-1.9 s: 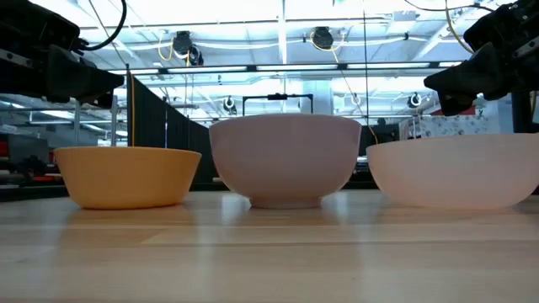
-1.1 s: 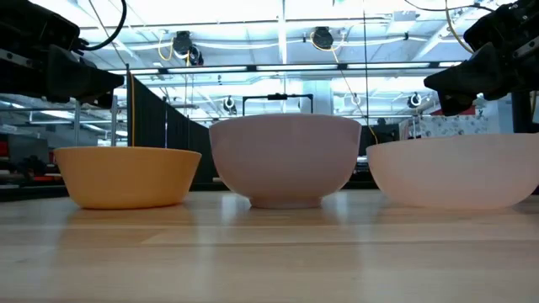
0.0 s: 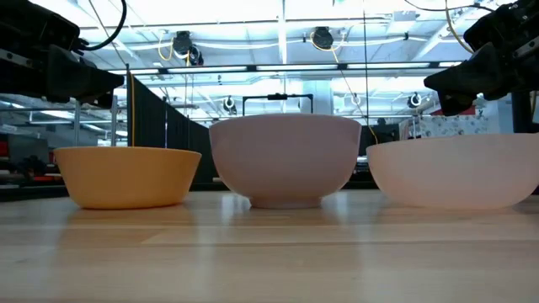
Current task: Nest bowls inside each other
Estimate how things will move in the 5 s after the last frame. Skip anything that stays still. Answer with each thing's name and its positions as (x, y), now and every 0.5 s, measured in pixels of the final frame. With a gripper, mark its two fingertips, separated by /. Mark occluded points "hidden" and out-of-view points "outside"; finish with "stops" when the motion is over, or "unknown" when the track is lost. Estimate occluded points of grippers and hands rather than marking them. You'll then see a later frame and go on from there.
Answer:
robot's left gripper: (120, 75)/(120, 75) (120, 75)/(120, 75) (120, 75)/(120, 75) (120, 75)/(120, 75) (120, 75)/(120, 75) (121, 76)/(121, 76) (123, 76)/(123, 76) (123, 76)/(123, 76) (123, 77)/(123, 77) (126, 40)/(126, 40) outside
robot's right gripper: (425, 83)/(425, 83) (425, 83)/(425, 83) (425, 83)/(425, 83) (425, 83)/(425, 83) (425, 83)/(425, 83) (425, 83)/(425, 83) (425, 83)/(425, 83) (424, 45)/(424, 45) outside outside outside

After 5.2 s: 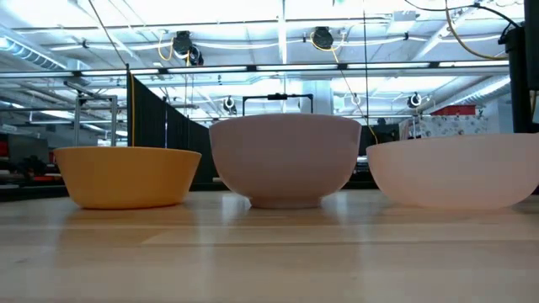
pale pink bowl: (456, 169) (456, 169) (456, 169) (456, 169) (456, 169) (454, 169) (462, 156) (443, 105) (355, 29) (308, 84) (287, 115)
robot's right gripper: outside outside outside (456, 89)/(451, 101) (440, 150)/(434, 148) (427, 175)/(423, 172) (428, 172)/(428, 172) (445, 83)/(445, 83) (359, 54)/(359, 54) (314, 108)/(314, 108) (295, 125)/(295, 125)

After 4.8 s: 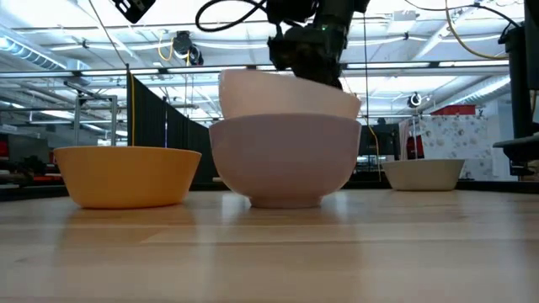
pale pink bowl: (289, 107) (283, 127) (285, 142) (283, 136) (285, 141) (286, 142) hidden hidden hidden hidden hidden
robot's left gripper: outside outside (154, 5)/(154, 5) (147, 32)/(147, 32) (146, 35)/(146, 35) (146, 35)/(146, 35) (152, 64)/(152, 64) (145, 139)/(145, 139) (127, 120)/(124, 118) (138, 147)/(128, 142) (135, 180)/(130, 182)
robot's right gripper: (301, 120)/(301, 120) (299, 132)/(299, 133) (300, 127)/(302, 130) (285, 114)/(288, 118) (290, 109)/(292, 111) (286, 138)/(286, 138) (281, 97)/(284, 99) (320, 84)/(320, 87) (323, 80)/(323, 83) (333, 83)/(333, 85) (365, 72)/(365, 71)

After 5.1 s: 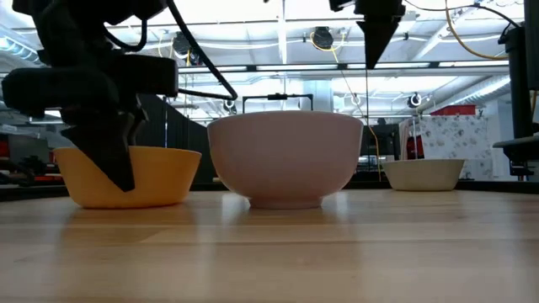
orange bowl: (127, 177) (139, 134) (148, 56) (185, 29) (218, 37) (251, 45) (259, 60) (266, 75) (274, 91) (275, 106) (277, 115)
beige bowl: (423, 174) (423, 174) (423, 174) (423, 174) (423, 174) (423, 174) (416, 169) (409, 164) (402, 159) (401, 159) (397, 171)
robot's left gripper: (133, 183)/(131, 183) (137, 125)/(137, 125) (151, 27)/(151, 27) outside (218, 19)/(218, 19) (248, 11)/(248, 11) (263, 34)/(263, 34) (268, 50)/(268, 50) (263, 91)/(263, 91) (272, 118)/(270, 117) (281, 83)/(274, 74)
robot's right gripper: (370, 70)/(371, 69) (379, 87)/(382, 86) (405, 137)/(410, 134) (408, 159)/(416, 154) (405, 164)/(412, 158) (403, 164)/(405, 163) (404, 166)/(404, 166) (391, 150)/(391, 150) (388, 130)/(388, 130) stops

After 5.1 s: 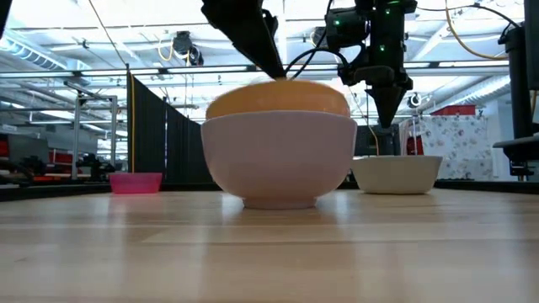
beige bowl: (397, 174) (397, 174) (398, 173) (389, 153) (331, 76) (295, 40) (284, 70) (280, 92) (277, 112) stops
robot's left gripper: (282, 77)/(275, 67) (234, 79)/(223, 68) (212, 9)/outside (135, 17)/outside outside outside outside outside outside stops
robot's right gripper: (385, 128)/(385, 128) (401, 153)/(403, 152) (402, 171)/(404, 170) (379, 143)/(379, 143) (325, 17)/(325, 17) (309, 8)/(309, 8) (300, 64)/(300, 64) (303, 73)/(298, 76) (339, 48)/(325, 56) outside outside

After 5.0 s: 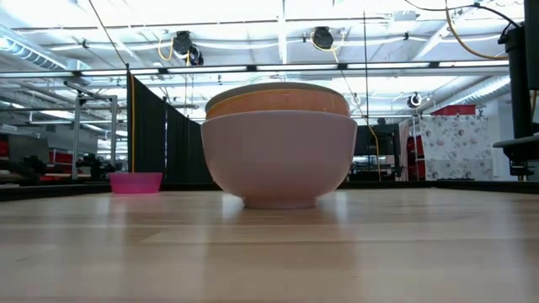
dark green bowl: hidden hidden hidden (56, 24) (171, 12) (262, 26) (282, 61) (281, 90) (278, 108) stops
dark blue-grey bowl: hidden hidden hidden hidden hidden hidden hidden hidden hidden (503, 39) (456, 22)
robot's left gripper: outside outside outside outside outside (274, 0)/(274, 0) (288, 44)/(288, 44) (292, 62)/(294, 57) (275, 43)/(278, 32) outside outside

